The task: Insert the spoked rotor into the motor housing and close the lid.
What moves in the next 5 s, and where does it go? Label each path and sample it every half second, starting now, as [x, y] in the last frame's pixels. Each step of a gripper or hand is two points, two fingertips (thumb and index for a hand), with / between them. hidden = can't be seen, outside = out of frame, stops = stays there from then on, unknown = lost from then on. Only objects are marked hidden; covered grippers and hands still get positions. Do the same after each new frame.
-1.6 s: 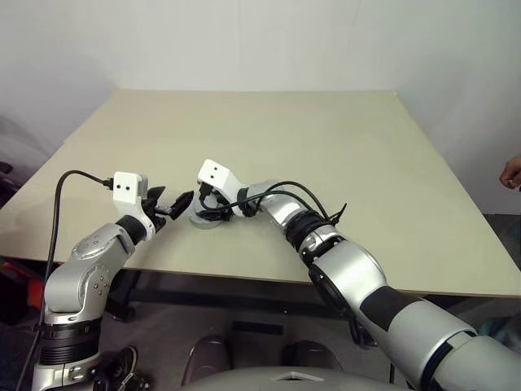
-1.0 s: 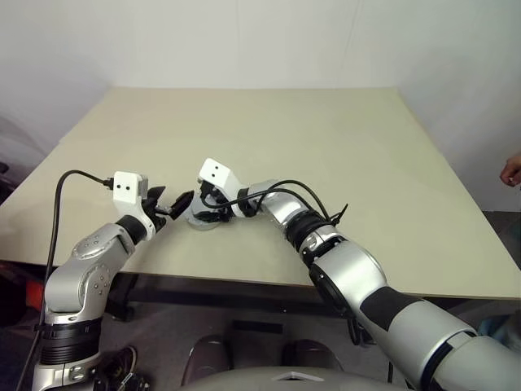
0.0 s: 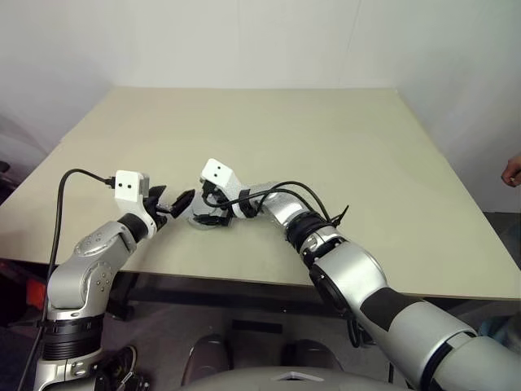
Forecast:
left gripper: [166, 186]/[195, 190] [177, 188]/[204, 197] [188, 191]/[214, 205] [199, 194]/[224, 213] [195, 196]/[221, 216] [189, 193]/[217, 209] [190, 194]/[215, 208] [192, 196]/[215, 208] [191, 196]/[214, 206] [187, 195]/[210, 201] [195, 193]/[212, 200]
right gripper: [193, 218]/[204, 194] [209, 202]/[224, 180] [230, 181]/[248, 165] [251, 159]/[271, 149] stops

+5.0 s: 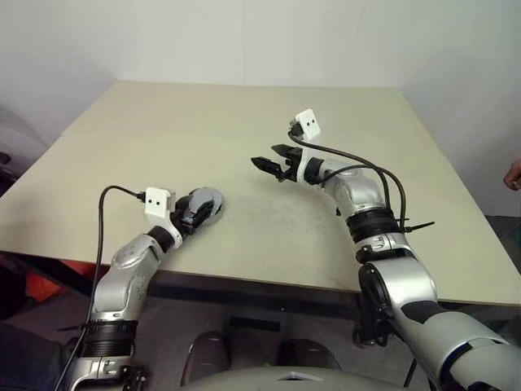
gray round motor lid: [204, 203] [192, 200] [196, 202] [195, 202] [195, 204] [195, 204] [195, 204] [195, 205] [194, 207] [190, 209] [187, 211]
gray cylindrical motor housing: [205, 208] [195, 207] [197, 208] [197, 208] [197, 209] [197, 209] [196, 210] [196, 210] [195, 213] [191, 214] [188, 216]
left gripper: [195, 193]/[212, 200] [180, 191]/[201, 195] [183, 193]/[204, 197] [183, 193]/[205, 198] [183, 195]/[205, 200] [183, 194]/[205, 199] [182, 195]/[204, 200] [183, 197]/[205, 204] [182, 199]/[205, 204] [179, 201]/[201, 207] [175, 203]/[198, 209]
human hand: [517, 188]/[512, 188] [515, 188]/[510, 188] [519, 189]/[514, 189] [518, 187]/[513, 187] [519, 181]/[514, 181] [519, 187]/[518, 184] outside [519, 186]/[518, 184] [519, 186]/[518, 182] [518, 182]/[515, 180] [516, 178]/[512, 178]

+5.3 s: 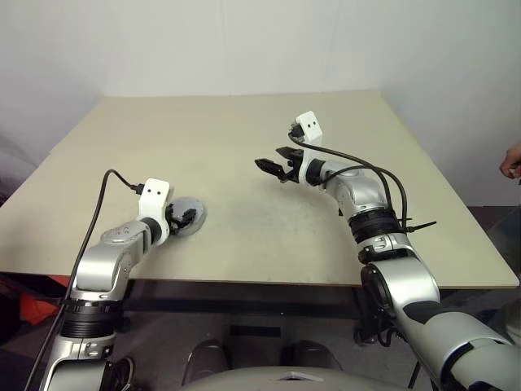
right gripper: [255, 160]/[275, 150] [266, 160]/[286, 151] [265, 171]/[284, 161] [236, 179]/[244, 175] [230, 181]/[236, 179] [221, 186]/[226, 184] [210, 191]/[214, 191] [231, 179]/[234, 180] [236, 176]/[239, 177] stops

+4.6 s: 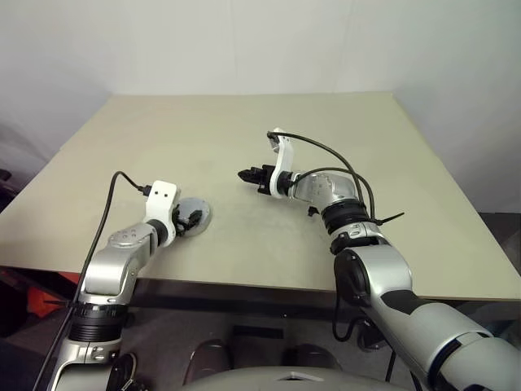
gray round motor lid: [190, 213] [191, 213] [193, 212] [193, 212] [195, 211] [199, 209] [200, 209] [200, 209] [201, 209] [198, 209] [195, 208]
gray cylindrical motor housing: [191, 218] [192, 218] [194, 217] [194, 217] [196, 216] [201, 214] [201, 214] [202, 214] [202, 213] [199, 214] [197, 213]
left gripper: [179, 204]/[202, 211] [177, 206]/[205, 213] [178, 205]/[207, 212] [178, 205]/[207, 211] [180, 206]/[199, 211] [183, 209]/[187, 210] [184, 208]/[188, 210] [184, 208]/[188, 209] [186, 209]/[190, 210] [184, 213]/[188, 215] [181, 218]/[186, 220]
right gripper: [238, 173]/[241, 175] [238, 175]/[241, 176] [239, 176]/[242, 177] [239, 178]/[242, 179] [240, 179]/[243, 180] [240, 179]/[243, 181] [242, 179]/[245, 180] [243, 178]/[247, 180] [210, 210]/[217, 213] stops

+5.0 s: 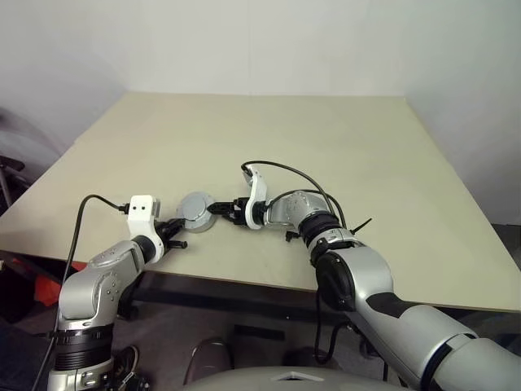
gray round motor lid: [195, 208] [194, 208] [194, 208] [192, 207] [191, 205] [190, 204] [193, 199] [196, 194] [208, 185] [217, 157] [220, 130]
gray cylindrical motor housing: [197, 213] [196, 213] [196, 213] [195, 212] [195, 211] [194, 209] [197, 203] [200, 198] [211, 190] [219, 164] [221, 138]
left gripper: [181, 218]/[186, 220] [180, 219]/[185, 221] [180, 218]/[185, 220] [179, 218]/[184, 219] [178, 218]/[183, 219] [177, 218]/[182, 218] [183, 209]/[187, 210] [189, 200]/[192, 201] [190, 197]/[193, 198] [181, 185]/[183, 188] [154, 168]/[155, 175]
right gripper: [207, 208]/[215, 212] [206, 208]/[214, 212] [203, 208]/[212, 213] [199, 204]/[209, 211] [201, 202]/[210, 209] [204, 200]/[210, 207] [207, 193]/[213, 201] [212, 186]/[217, 194] [225, 177]/[229, 189] [234, 154]/[237, 167] [238, 129]/[240, 144]

